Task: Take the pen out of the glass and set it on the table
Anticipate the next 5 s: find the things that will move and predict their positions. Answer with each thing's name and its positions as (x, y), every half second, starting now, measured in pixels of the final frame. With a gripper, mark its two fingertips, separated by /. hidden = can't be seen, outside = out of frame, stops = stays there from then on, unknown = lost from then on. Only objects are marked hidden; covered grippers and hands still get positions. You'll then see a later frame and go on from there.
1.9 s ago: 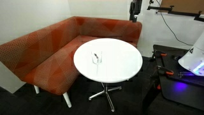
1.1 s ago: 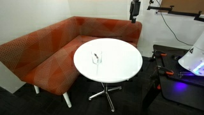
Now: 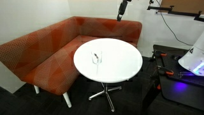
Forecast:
gripper: (118, 19)/(118, 21) (112, 18)/(117, 18) (110, 18)/(120, 17) (109, 20)/(119, 18) (108, 23)/(120, 23) (105, 23)/(117, 25) (99, 27)/(109, 30) (96, 31)/(107, 34) (97, 33)/(110, 34) (97, 34)/(109, 35) (97, 39)/(109, 40)

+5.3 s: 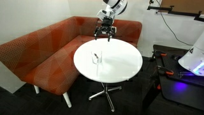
gripper: (96, 40)/(108, 41) (94, 41)/(106, 43) (94, 44)/(104, 46) (95, 48)/(102, 49) (94, 49)/(101, 50) (94, 50)/(101, 51) (94, 52)/(100, 53) (93, 54)/(99, 54) (93, 54)/(98, 55) stops

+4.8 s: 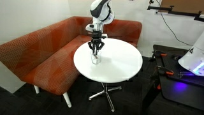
orange and black pen: (96, 56) (95, 56) (95, 56) (95, 57) (95, 57) (95, 57) (95, 56) (95, 56) (95, 56) (95, 56) (93, 51)

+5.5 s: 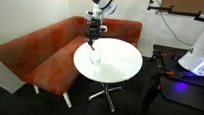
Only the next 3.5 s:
orange and black pen: (91, 46) (97, 39) (104, 36) (108, 36) (109, 39) (111, 46) (110, 52) (109, 51)
gripper: (89, 45)/(91, 45) (94, 36)/(96, 37) (103, 34)/(105, 34) (108, 36)/(109, 36) (108, 38)/(109, 39) (109, 42)/(110, 43) (108, 41)/(111, 42) (108, 37)/(111, 38)

